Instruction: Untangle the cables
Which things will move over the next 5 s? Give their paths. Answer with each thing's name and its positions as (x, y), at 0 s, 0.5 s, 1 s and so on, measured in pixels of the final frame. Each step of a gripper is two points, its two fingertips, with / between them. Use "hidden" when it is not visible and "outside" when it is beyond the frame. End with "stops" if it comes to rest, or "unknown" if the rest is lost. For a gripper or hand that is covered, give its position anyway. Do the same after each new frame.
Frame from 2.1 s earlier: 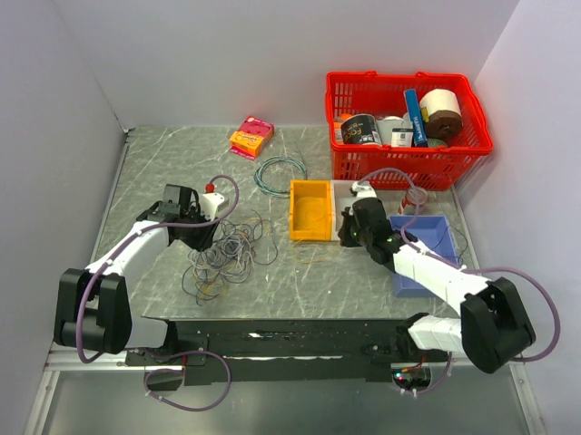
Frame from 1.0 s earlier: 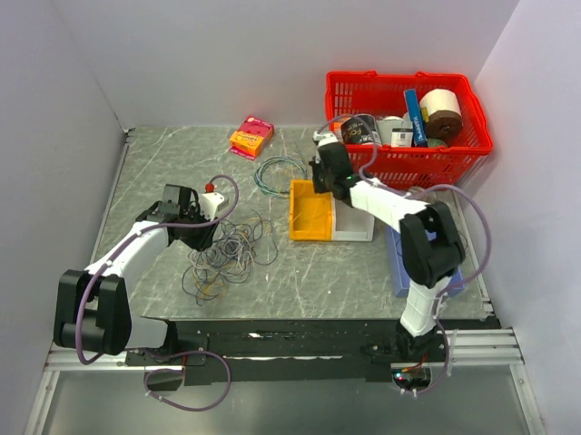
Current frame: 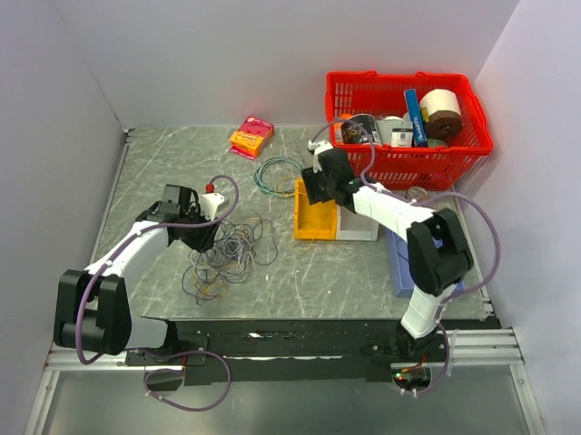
purple cable: (225, 248) (225, 248) (225, 248) (226, 247) (229, 240) (229, 243) (221, 210) (212, 195) (198, 156) (216, 135) (233, 115)
robot's left gripper: (205, 240)/(213, 246) (198, 234)/(214, 245) (191, 232)/(208, 241) (206, 240)/(210, 242) (209, 238)/(209, 238) (203, 243)/(203, 243) (201, 168)/(201, 168) (198, 159)/(198, 159) (175, 107)/(175, 107) (177, 96)/(177, 96) (170, 123)/(197, 135)
robot's right gripper: (308, 196)/(325, 189) (250, 207)/(270, 191) (225, 222)/(231, 218) (227, 219)/(227, 219) (240, 169)/(240, 169) (295, 75)/(295, 75) (243, 176)/(256, 156) (190, 194)/(201, 160) (184, 187)/(195, 169) (191, 182)/(191, 182) (241, 126)/(241, 126)

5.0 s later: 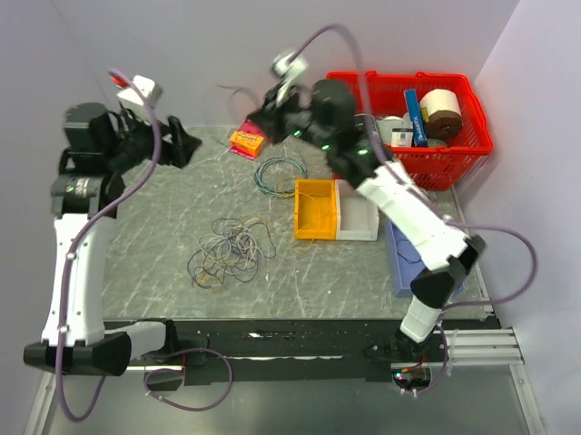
purple cable: (234, 113) (414, 136) (439, 208) (426, 243) (423, 255) stops
robot's left gripper: (173, 128)/(201, 141) (197, 189)/(220, 202) (195, 210)/(218, 223) (195, 209)/(218, 223) (195, 210)/(218, 224) (198, 226)/(218, 240) (197, 237)/(217, 249) stops
robot's right gripper: (246, 117)/(246, 117) (396, 77)/(396, 77) (443, 198)/(443, 198) (419, 220)/(436, 232) (422, 227)/(448, 247) (345, 198)/(370, 195) (241, 213)/(254, 206) (237, 222)/(246, 218) (240, 225)/(246, 221) (243, 227)/(252, 220) (241, 224)/(251, 215)

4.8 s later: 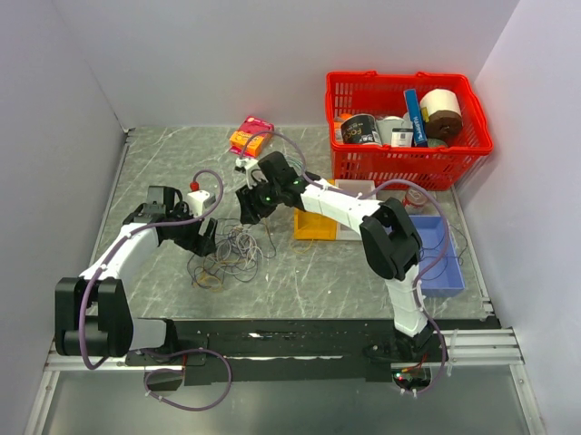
purple and yellow cable tangle: (231, 254) (231, 254) (231, 254) (231, 254) (231, 243) (247, 229) (252, 234) (253, 242) (253, 244) (248, 243) (229, 237)
white cable: (235, 248) (235, 248) (235, 248) (235, 248) (240, 219) (261, 172) (261, 153) (245, 139) (277, 117) (337, 104) (361, 104)
white cable: (233, 251) (233, 251) (233, 251) (233, 251) (235, 236) (247, 224) (253, 228) (255, 235) (255, 236) (252, 235) (234, 231)
white cable: (233, 253) (233, 253) (233, 253) (233, 253) (235, 238) (246, 228) (252, 231) (255, 237) (255, 237) (252, 237) (234, 233)
robot's left gripper: (196, 238)/(216, 249) (195, 238)/(215, 249) (195, 238)/(215, 249) (197, 239)/(215, 249) (206, 247)/(208, 248) (195, 242)/(195, 242) (195, 190)/(213, 210) (247, 197)/(253, 223) (251, 214)/(262, 235) (251, 226)/(264, 244) (239, 232)/(239, 232)
robot's right gripper: (241, 223)/(251, 214) (243, 229)/(251, 221) (243, 229)/(249, 223) (245, 229)/(245, 229) (247, 174)/(247, 174) (269, 95)/(269, 95) (256, 76)/(256, 76) (250, 70)/(250, 70) (292, 50)/(292, 50) (373, 39)/(373, 39) (404, 31)/(404, 31)

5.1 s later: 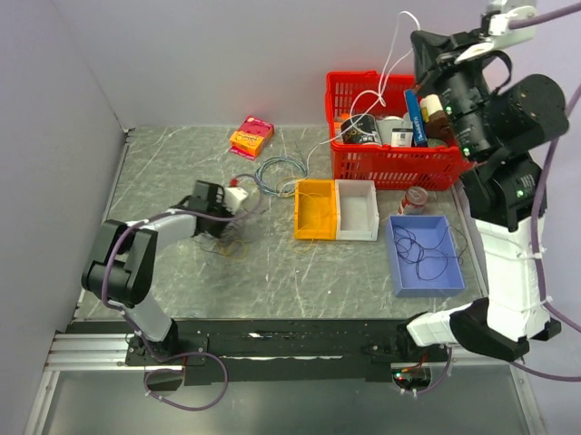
purple and yellow cable tangle: (223, 236) (176, 240) (171, 248) (179, 250) (179, 250) (179, 250) (181, 251) (198, 255) (218, 259) (224, 262) (225, 263)
white cable: (368, 104) (411, 109) (410, 124) (369, 140) (372, 147) (363, 180) (349, 198) (349, 205) stops
white cable: (229, 230) (182, 236) (175, 242) (181, 246) (182, 246) (182, 246) (184, 247) (200, 250) (218, 252) (224, 253) (226, 254)
white cable: (229, 232) (182, 238) (175, 244) (181, 247) (182, 247) (182, 247) (184, 249) (200, 252) (218, 255) (224, 257) (226, 258)
robot's left gripper: (223, 227)/(223, 227) (166, 235)/(166, 235) (167, 232)/(167, 232) (172, 245)/(172, 245) (173, 246)/(173, 246) (173, 246)/(173, 246) (176, 247)/(176, 247) (196, 250)/(196, 250) (212, 239)/(212, 239) (218, 242)/(218, 242) (218, 242)/(218, 242)
robot's right gripper: (416, 30)/(416, 30) (466, 28)/(466, 28) (432, 57)/(432, 57) (405, 88)/(405, 88) (406, 94)/(406, 94) (392, 134)/(392, 134) (364, 183)/(364, 183) (343, 192)/(372, 190) (276, 208)/(294, 187) (224, 232)/(227, 217) (221, 231)/(223, 223)

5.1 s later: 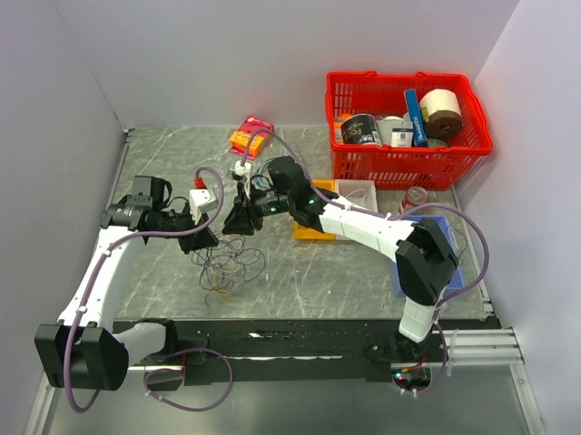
purple and yellow cable tangle: (225, 264) (224, 264) (223, 268) (218, 272) (208, 273) stops
white cable: (226, 254) (226, 253) (236, 222) (267, 165) (330, 102) (347, 101) (304, 125) (297, 131) (311, 134) (348, 149) (347, 148)
white cable: (226, 258) (226, 258) (227, 258) (234, 248) (250, 223) (260, 214) (265, 221) (271, 217) (272, 220) (275, 226) (278, 226)
robot's left gripper: (218, 243)/(218, 243) (217, 243)/(217, 243) (213, 257)/(214, 259) (207, 268)/(208, 269) (203, 270)/(204, 272) (190, 265)/(195, 270) (210, 189)/(223, 217) (260, 216)/(265, 245) (260, 234)/(260, 234) (203, 212)/(203, 212) (251, 215)/(259, 239)
robot's right gripper: (222, 232)/(224, 224) (223, 228)/(223, 228) (234, 208)/(234, 208) (282, 97)/(282, 97) (408, 4)/(408, 4) outside (330, 64)/(330, 64) (328, 63)/(328, 63) (333, 61)/(333, 61) (404, 74)/(404, 74) (397, 76)/(397, 76)

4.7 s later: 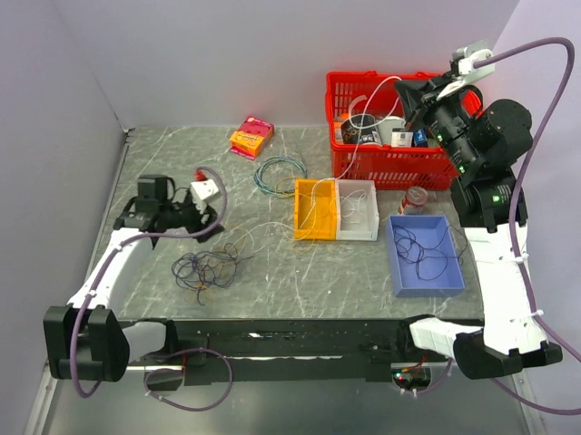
white cable: (348, 150) (347, 147) (347, 145) (349, 153) (341, 172) (332, 182) (336, 184) (249, 206) (266, 203) (295, 190) (339, 130)
white cable: (274, 228) (281, 225) (284, 222) (270, 206) (210, 155) (168, 129) (129, 105) (155, 132) (109, 129) (94, 115) (114, 121)
robot's left gripper: (215, 212)/(225, 229) (260, 214)/(269, 238) (266, 217)/(268, 225) (244, 187)/(244, 187) (174, 98)/(174, 98) (131, 67)/(131, 67) (73, 29)/(73, 29) (116, 39)/(116, 39) outside outside (95, 91)/(95, 91)
robot's right gripper: (398, 80)/(398, 80) (396, 77)/(396, 77) (395, 76)/(395, 76) (401, 95)/(401, 95) (384, 144)/(384, 144) (374, 162)/(374, 162) (367, 159)/(367, 159) (265, 178)/(265, 178) (284, 178)/(284, 178) (310, 160)/(310, 160) (350, 107)/(350, 107)

